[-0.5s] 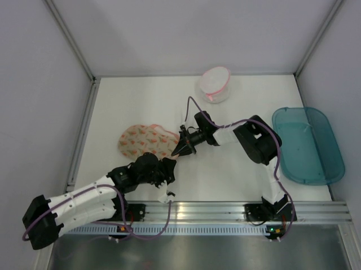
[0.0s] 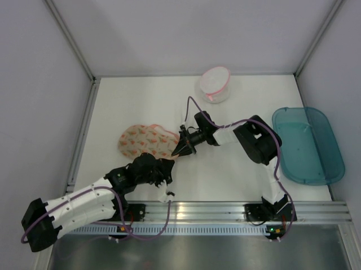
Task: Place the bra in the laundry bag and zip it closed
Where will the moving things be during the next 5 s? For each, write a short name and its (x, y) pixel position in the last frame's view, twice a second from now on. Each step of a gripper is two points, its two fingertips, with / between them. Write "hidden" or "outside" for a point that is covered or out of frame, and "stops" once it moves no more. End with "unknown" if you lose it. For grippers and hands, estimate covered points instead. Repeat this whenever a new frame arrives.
carrot-print mesh laundry bag: (149, 143) (149, 145) (149, 148) (151, 149) (152, 150) (159, 146) (166, 143) (174, 139) (172, 119) (168, 96) (169, 92)
robot's left gripper: (174, 162)/(173, 163) (171, 166)/(171, 166) (163, 176)/(163, 176) (160, 180)/(160, 180) (160, 180)/(160, 180) (156, 178)/(153, 187) (149, 139)/(157, 147) (163, 143)/(180, 148) (166, 135)/(183, 134) (163, 102)/(177, 95) (164, 100)/(180, 97)
robot's right gripper: (172, 157)/(172, 157) (172, 157)/(172, 158) (173, 157)/(173, 157) (177, 159)/(177, 159) (179, 160)/(180, 160) (192, 151)/(192, 151) (191, 151)/(201, 156) (213, 131)/(226, 134) (229, 127)/(242, 134) (230, 127)/(243, 134) (232, 120)/(246, 124)

